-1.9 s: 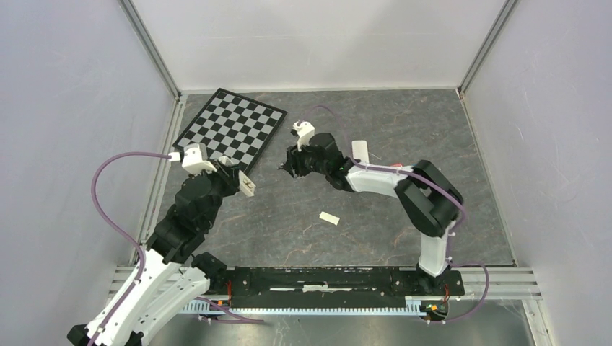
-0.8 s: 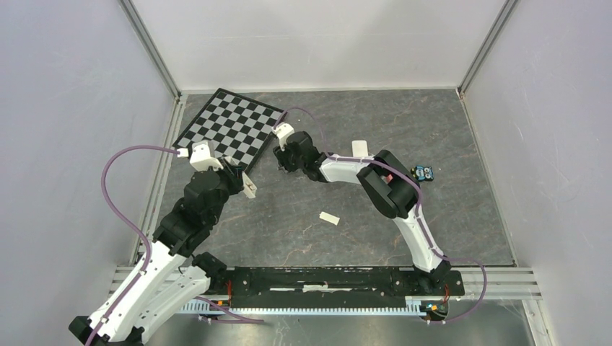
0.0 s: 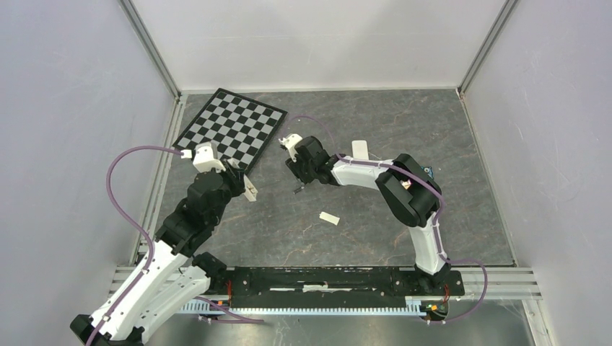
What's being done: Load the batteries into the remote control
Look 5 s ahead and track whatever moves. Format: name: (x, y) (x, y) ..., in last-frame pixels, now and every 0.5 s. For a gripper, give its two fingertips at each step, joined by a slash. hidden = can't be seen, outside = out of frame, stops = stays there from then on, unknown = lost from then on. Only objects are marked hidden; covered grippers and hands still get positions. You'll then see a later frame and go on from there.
white remote control: (241, 182) (240, 184) (239, 187) (238, 189) (237, 189) (237, 189) (240, 190) (260, 189) (284, 188) (292, 182) (298, 178)
robot's left gripper: (236, 170)/(241, 169) (237, 171)/(242, 169) (237, 174)/(242, 173) (233, 178)/(237, 178) (232, 179)/(237, 178) (232, 179)/(237, 178) (234, 180)/(239, 179) (249, 179)/(253, 179) (284, 176)/(287, 176) (296, 167)/(297, 167) (300, 164)/(300, 164)
robot's right gripper: (299, 176)/(305, 170) (303, 187)/(317, 180) (303, 193)/(315, 191) (302, 189)/(313, 189) (303, 192)/(306, 192) (302, 193)/(309, 192) (305, 194)/(308, 194) (318, 195)/(318, 195) (315, 164)/(315, 164) (307, 179)/(307, 179) (304, 184)/(304, 184)

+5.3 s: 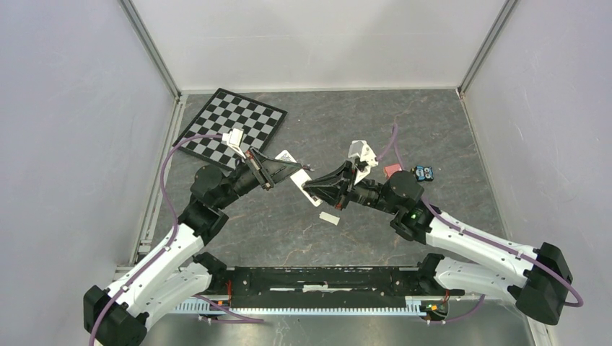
white remote control: (298, 178) (298, 178) (295, 178) (290, 175) (288, 174) (286, 174) (286, 174) (285, 174) (286, 174) (286, 174) (275, 179)
small dark battery: hidden hidden hidden (302, 188) hidden hidden hidden hidden hidden (299, 184) (287, 189)
robot's left gripper: (300, 165)/(301, 164) (300, 165)/(300, 164) (296, 166)/(296, 165) (288, 161)/(289, 160) (285, 160)/(286, 159) (285, 159)/(286, 159) (284, 161)/(285, 161) (283, 159)/(284, 160) (284, 159)/(285, 159) (284, 159)/(285, 159) (278, 164)/(280, 163)
robot's right gripper: (304, 185)/(304, 185) (304, 191)/(307, 182) (295, 186)/(304, 165) (295, 176)/(309, 170) (287, 183)/(297, 183) (288, 183)/(293, 186) (288, 181)/(293, 184) (289, 181)/(292, 182) (295, 181)/(300, 181) (300, 184)/(301, 184) (300, 185)/(306, 182)

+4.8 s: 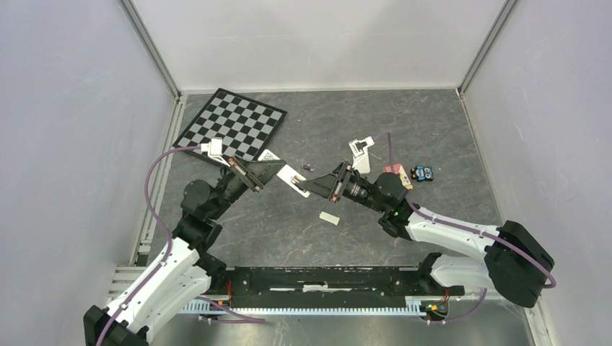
white remote control: (285, 174) (262, 185) (261, 190) (262, 191) (264, 191) (275, 188) (285, 186) (293, 183) stops
small dark battery: (298, 184) (274, 194) (270, 200) (271, 202) (272, 201) (284, 199) (295, 197) (303, 194) stops
small dark battery: (307, 166) (307, 166) hidden hidden hidden hidden hidden (316, 179) (307, 190) stops
robot's left gripper: (283, 160)/(284, 160) (257, 175)/(260, 173) (255, 180)/(259, 179) (259, 181)/(262, 180) (258, 180)/(262, 179) (259, 176)/(263, 175) (277, 173)/(280, 172) (290, 174)/(292, 172) stops
robot's right gripper: (300, 184)/(301, 184) (306, 171)/(319, 166) (304, 168)/(316, 157) (307, 173)/(312, 167) (305, 167)/(309, 163) (310, 168)/(310, 168) (323, 167)/(323, 166) (315, 179)/(315, 179) (308, 188)/(309, 187) stops

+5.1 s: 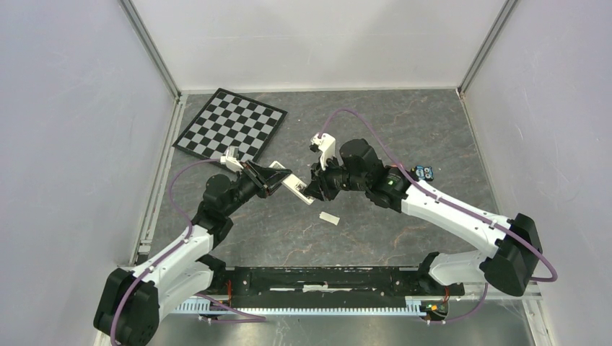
robot's right gripper: (305, 189)/(307, 187) (307, 184)/(323, 170) (313, 181)/(323, 176) (318, 176)/(323, 175) (312, 180)/(317, 180) (311, 180)/(315, 178) (306, 184)/(310, 183) (306, 185)/(311, 184) (304, 185)/(307, 185) (301, 187)/(303, 188) (302, 190)/(304, 190)

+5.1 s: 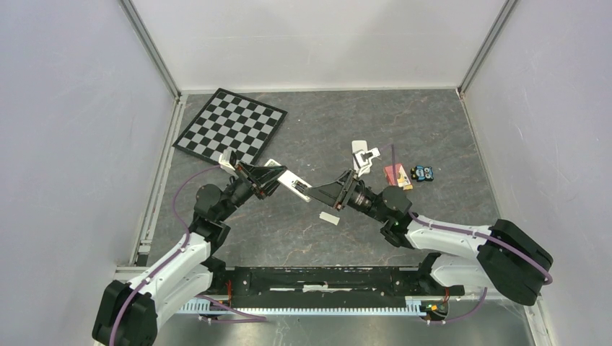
white remote control: (289, 180) (289, 180) (289, 180) (288, 182) (288, 184) (280, 186) (269, 188) (265, 192) (273, 197) (286, 204) (300, 209)
small dark battery: (300, 188) (300, 189) (300, 190) (300, 194) (300, 196) (292, 197) (282, 197) (278, 201) (284, 206) (295, 213) (311, 218)
small dark battery: (302, 185) (302, 186) (302, 187) (302, 191) (302, 193) (294, 194) (283, 195) (279, 198) (286, 204) (297, 211) (312, 216)
white battery cover: (329, 218) (329, 218) (329, 218) (329, 218) (329, 218) (329, 218) (329, 218) (329, 218) hidden (332, 211) (342, 205)
robot's left gripper: (287, 169)/(286, 167) (288, 169)/(287, 167) (287, 168)/(287, 167) (286, 170)/(286, 169) (287, 172)/(287, 171) (288, 174)/(289, 174) (264, 176)/(266, 175) (259, 182)/(261, 180) (267, 191)/(270, 189) (281, 194)/(283, 193) (301, 198)/(303, 196)
robot's right gripper: (304, 190)/(305, 189) (303, 186)/(304, 187) (301, 186)/(303, 187) (305, 184)/(313, 181) (296, 187)/(303, 178) (296, 191)/(302, 182) (309, 199)/(321, 182) (329, 222)/(338, 206) (332, 223)/(336, 213) (338, 212)/(340, 209) (347, 206)/(349, 204)

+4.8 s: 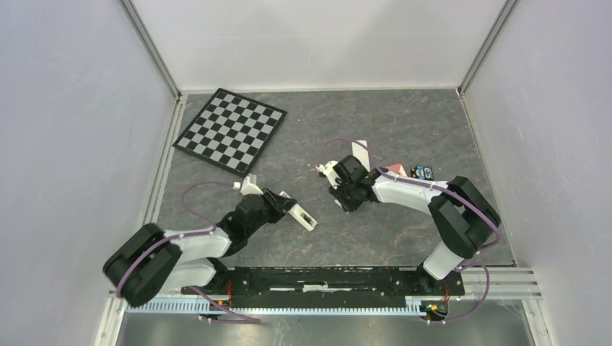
robot's left gripper: (292, 202)/(294, 200) (299, 200)/(302, 197) (288, 211)/(297, 199) (272, 211)/(287, 199) (284, 195)/(299, 189) (300, 196)/(313, 191) (310, 197)/(322, 192) (316, 197)/(326, 193) stops

